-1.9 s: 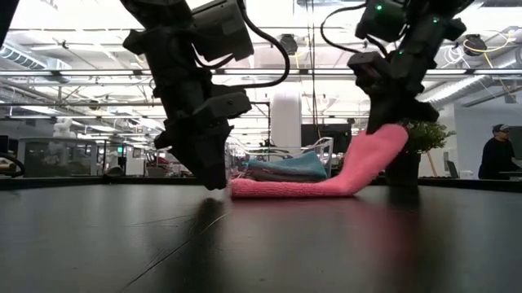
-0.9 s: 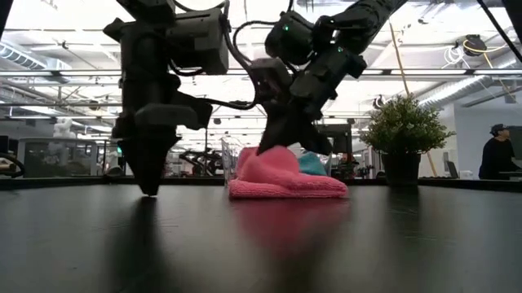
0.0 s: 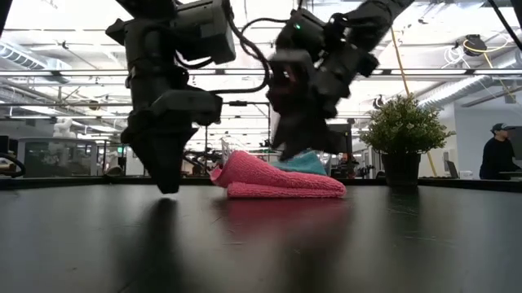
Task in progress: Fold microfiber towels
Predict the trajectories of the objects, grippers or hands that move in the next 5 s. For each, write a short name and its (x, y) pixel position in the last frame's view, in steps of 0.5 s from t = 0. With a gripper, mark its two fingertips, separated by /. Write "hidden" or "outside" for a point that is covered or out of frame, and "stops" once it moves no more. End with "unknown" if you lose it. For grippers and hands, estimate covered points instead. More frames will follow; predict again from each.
pink microfiber towel: (274, 178) (278, 178) (283, 178) (285, 178) (278, 178) (274, 172) (276, 145) (268, 98) (240, 120) (279, 146) (288, 151)
left gripper: (165, 193)/(174, 192) (197, 182)/(207, 181) (229, 172)/(240, 170) (247, 166)/(257, 163) (239, 168)/(252, 165) (231, 170)/(246, 168) (222, 174)/(234, 171) (202, 180)/(213, 177) stops
right gripper: (281, 160)/(273, 148) (309, 169)/(297, 158) (336, 178)/(320, 169) (347, 184)/(326, 175) (328, 183)/(310, 175) (309, 165)/(305, 160) (299, 120)/(295, 115) (279, 70)/(277, 66) (251, 98)/(250, 95) (304, 147)/(300, 143) (307, 150)/(302, 145)

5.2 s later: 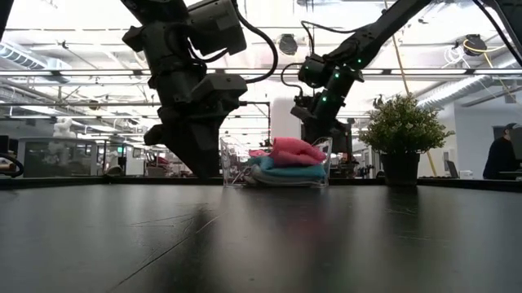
left gripper: (205, 181)/(217, 176) (206, 180)/(218, 175) (210, 177)/(223, 173) (213, 177)/(225, 172) (185, 126)/(196, 121) (135, 47)/(141, 42) (101, 42)/(106, 37) (107, 56)/(112, 51) (130, 54)/(135, 49) (140, 63)/(145, 59) (140, 79)/(145, 74)
right gripper: (308, 151)/(303, 146) (313, 142)/(306, 138) (299, 132)/(291, 128) (290, 149)/(284, 145) (309, 105)/(303, 99) (371, 29)/(367, 27) (404, 19)/(400, 17) (406, 27)/(402, 23) (404, 21)/(400, 17) (399, 28)/(395, 24) (395, 39)/(391, 35)

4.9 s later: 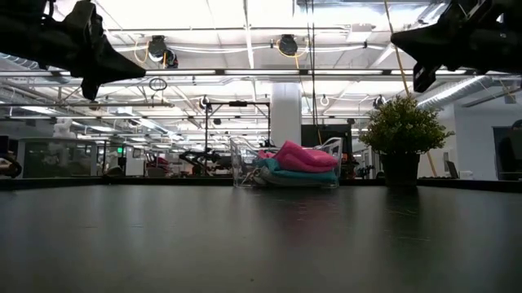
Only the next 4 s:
right gripper: (393, 42)/(390, 37) (397, 35)/(394, 30) (405, 30)/(402, 27) (417, 25)/(414, 21) (428, 16)/(426, 12) stops

